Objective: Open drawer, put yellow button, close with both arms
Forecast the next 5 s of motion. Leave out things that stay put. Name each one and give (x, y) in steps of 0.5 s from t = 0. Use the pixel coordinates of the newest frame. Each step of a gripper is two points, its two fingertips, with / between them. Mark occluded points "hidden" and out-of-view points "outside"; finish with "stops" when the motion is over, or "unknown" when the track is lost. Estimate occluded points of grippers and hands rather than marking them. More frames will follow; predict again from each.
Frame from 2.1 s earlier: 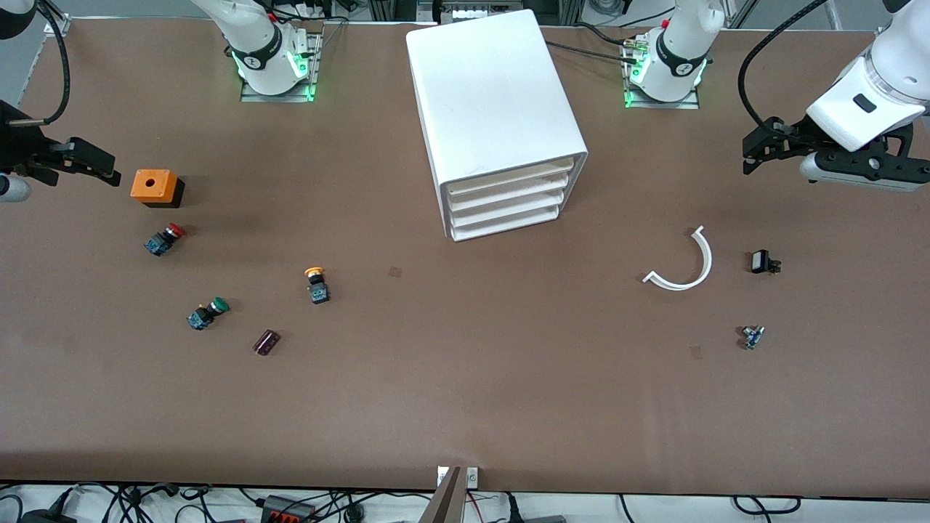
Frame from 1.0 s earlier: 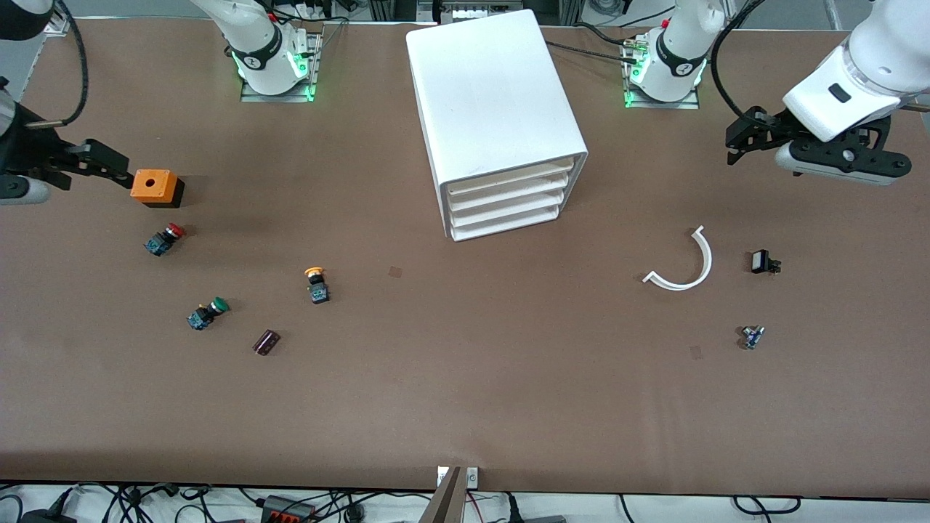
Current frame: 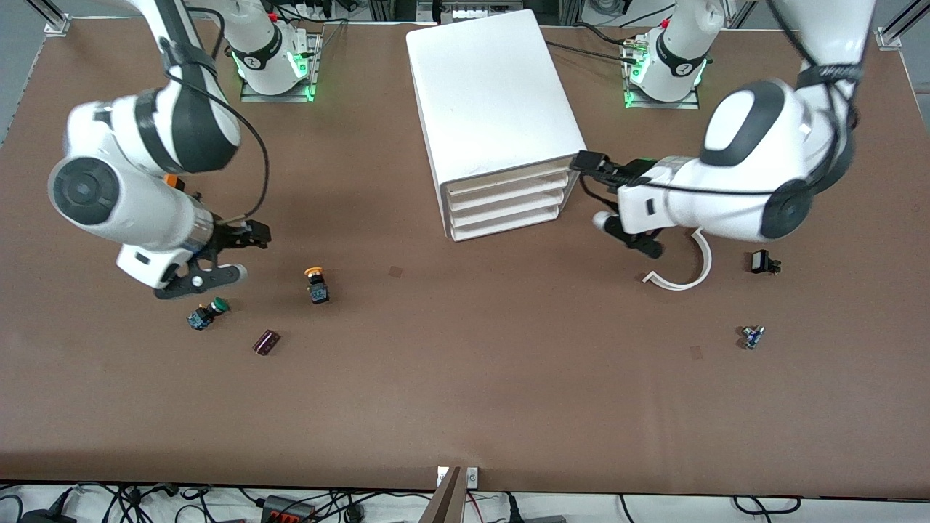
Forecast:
yellow push button: (317, 285) (317, 285) (317, 285) (317, 285) (317, 285) (317, 285) (319, 286) (312, 294) (315, 287) (357, 267) hidden
white plastic drawer: (510, 170) (510, 170) (510, 170) (510, 170) (510, 170) (510, 171) (514, 183) (518, 200) stops
robot's left gripper: (571, 164)/(605, 186) (551, 190)/(564, 218) (542, 177)/(547, 195) (538, 169)/(542, 185) (535, 167)/(538, 175) (535, 168)/(536, 173) (539, 190)/(540, 195) (549, 225)/(550, 229) (558, 232)/(564, 250) (590, 233)/(612, 252) (623, 237)/(668, 248)
robot's right gripper: (215, 256)/(262, 245) (251, 273)/(293, 262) (276, 289)/(315, 279) (295, 293)/(333, 282) (300, 292)/(335, 282) (304, 291)/(333, 282) (310, 293)/(326, 289) (302, 303)/(320, 298) (301, 294)/(321, 287) (366, 269)/(388, 262) (431, 232)/(453, 225)

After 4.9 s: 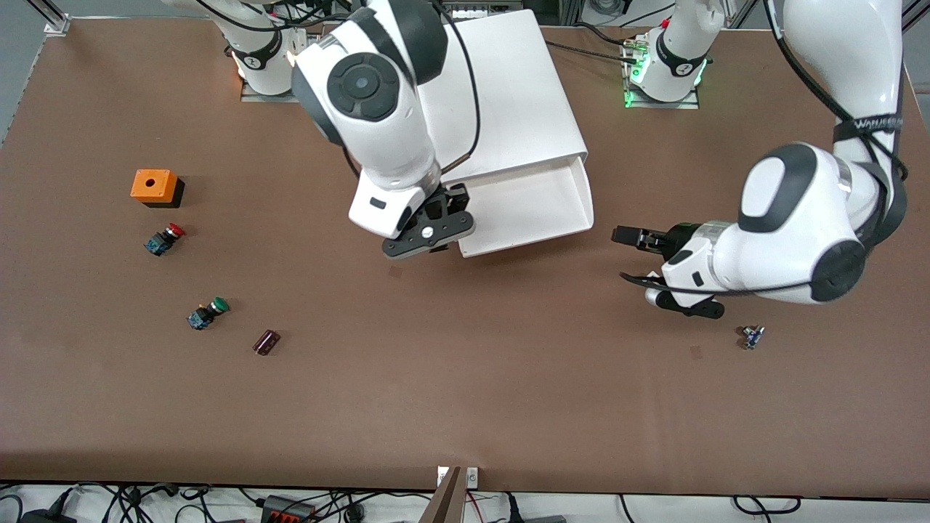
robot's left gripper: (613, 235)/(653, 245) (656, 252)/(708, 262) (666, 259)/(718, 267) (666, 259)/(718, 267) (661, 260)/(713, 265) (656, 266)/(706, 271) (655, 267)/(706, 271) (621, 281)/(666, 277) (551, 277)/(595, 271) (519, 261)/(562, 252) (516, 252)/(559, 244)
robot's right gripper: (422, 236)/(444, 228) (467, 221)/(489, 215) (492, 222)/(513, 216) (501, 217)/(521, 212) (504, 209)/(523, 203) (502, 209)/(525, 202) (488, 213)/(534, 202) (396, 236)/(449, 234) (219, 276)/(273, 276) (121, 274)/(175, 278) (64, 257)/(121, 262)

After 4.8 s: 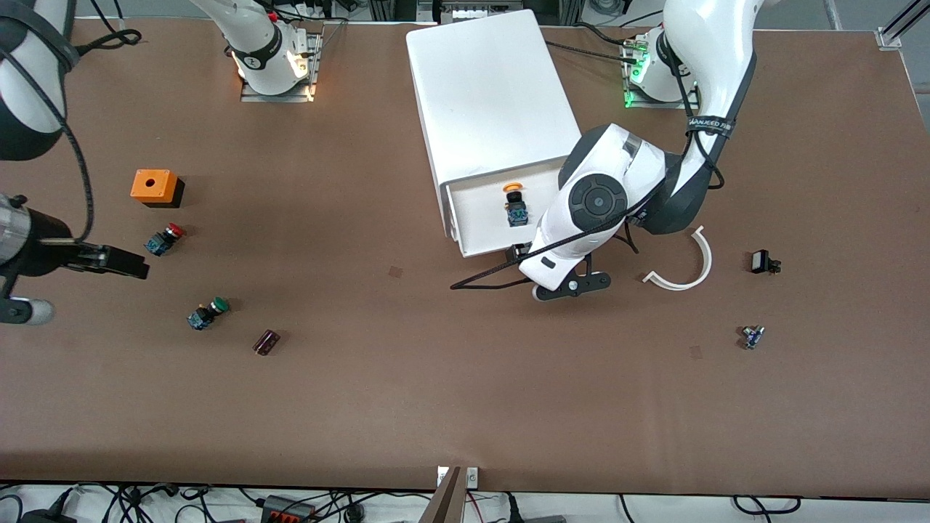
yellow push button: (516, 205) (510, 186) hidden hidden hidden hidden hidden hidden hidden hidden hidden
white plastic drawer: (519, 206) (516, 192) (513, 180) (511, 172) stops
robot's left gripper: (519, 259)/(561, 250) (509, 230)/(552, 222) (498, 204)/(539, 196) (497, 194)/(538, 187) (512, 208)/(554, 200) (603, 243)/(654, 242) (688, 243)/(745, 249) (742, 190)/(799, 199) (770, 187)/(829, 194) (766, 185)/(825, 192) (753, 180)/(812, 188)
robot's right gripper: (85, 265)/(142, 272) (36, 227)/(95, 232) (40, 227)/(99, 230) (53, 215)/(111, 218) (60, 194)/(117, 197) (64, 190)/(120, 192) stops

